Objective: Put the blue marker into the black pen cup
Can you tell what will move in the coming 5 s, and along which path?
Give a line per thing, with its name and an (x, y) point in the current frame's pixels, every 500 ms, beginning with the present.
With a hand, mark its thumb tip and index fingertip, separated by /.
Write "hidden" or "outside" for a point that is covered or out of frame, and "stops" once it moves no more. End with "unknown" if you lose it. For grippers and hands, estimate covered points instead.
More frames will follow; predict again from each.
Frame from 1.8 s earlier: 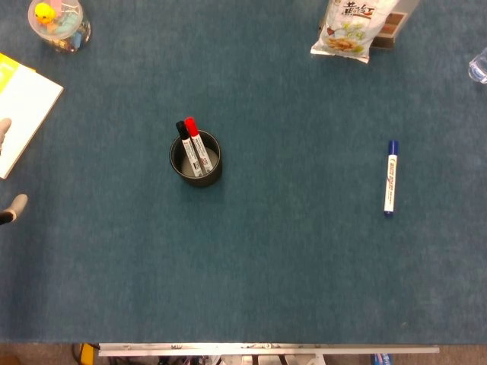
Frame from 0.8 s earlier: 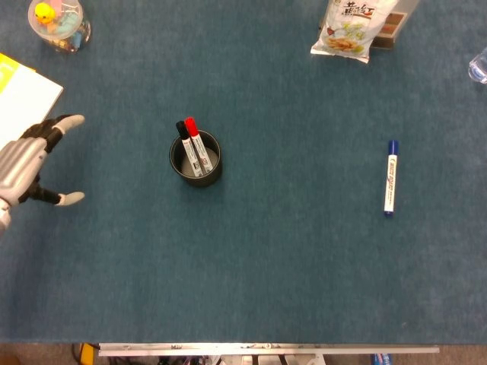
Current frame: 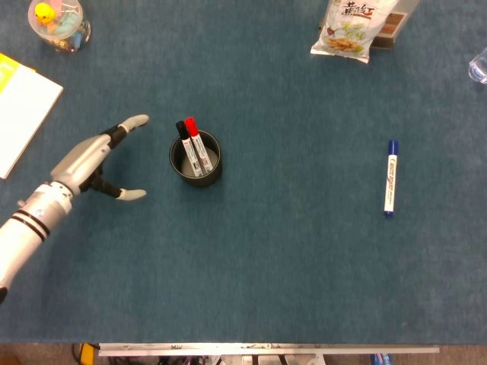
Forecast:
black pen cup: (196, 158) (196, 158) (196, 158) (197, 160) (200, 162) (200, 161) (198, 162) (193, 164) (191, 166) stops
red marker: (199, 145) (199, 145) (199, 146) (200, 147) (201, 149) (202, 150) (202, 153) (197, 155) (195, 157) stops
black marker: (189, 149) (189, 149) (189, 149) (190, 150) (192, 152) (193, 153) (192, 156) (187, 158) (184, 159) stops
left robot hand: (145, 193)/(147, 118) (168, 189)/(170, 115) (187, 186)/(190, 116) (199, 185)/(203, 124) (204, 187)/(209, 134) (203, 188)/(210, 134) (200, 191)/(211, 136) (195, 193)/(206, 138) (193, 195)/(204, 139) (192, 195)/(203, 140) (189, 193)/(200, 138)
right robot hand: outside outside outside outside outside outside (444, 195)/(433, 172) (417, 197)/(405, 179) (401, 202)/(389, 186) (396, 204)/(385, 191) (392, 199)/(382, 189)

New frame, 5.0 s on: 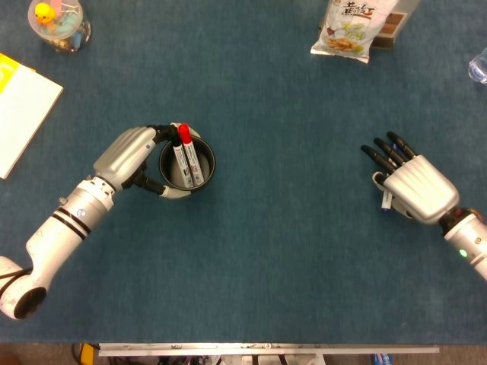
blue marker: (390, 174) (406, 181) (403, 170) (358, 145) (283, 150) (245, 158) (223, 159) (206, 162) (199, 170) (193, 170) (193, 167)
black pen cup: (187, 164) (186, 163) (189, 162) (201, 159) (223, 159) (233, 154) (231, 151) (220, 156) (212, 165) (206, 167) (205, 167)
red marker: (192, 154) (191, 154) (194, 153) (206, 149) (229, 148) (239, 143) (237, 139) (228, 143) (220, 154) (215, 158) (214, 158)
black marker: (181, 157) (180, 157) (183, 156) (197, 152) (219, 150) (227, 145) (223, 141) (213, 144) (207, 154) (205, 157) (204, 157)
left robot hand: (189, 193)/(200, 138) (189, 192)/(199, 137) (191, 191)/(202, 136) (203, 188)/(215, 132) (225, 187)/(236, 131) (233, 183)/(245, 126) (231, 180)/(241, 123) (220, 183)/(229, 127) (213, 190)/(224, 128) (200, 191)/(216, 114) (140, 175)/(150, 94)
right robot hand: (392, 199)/(382, 189) (389, 197)/(384, 189) (384, 186)/(382, 177) (346, 161)/(347, 149) (280, 163)/(280, 149) (243, 169)/(242, 155) (240, 163)/(232, 124) (296, 145)/(284, 69) (362, 132)/(360, 56) (394, 130)/(396, 52) outside

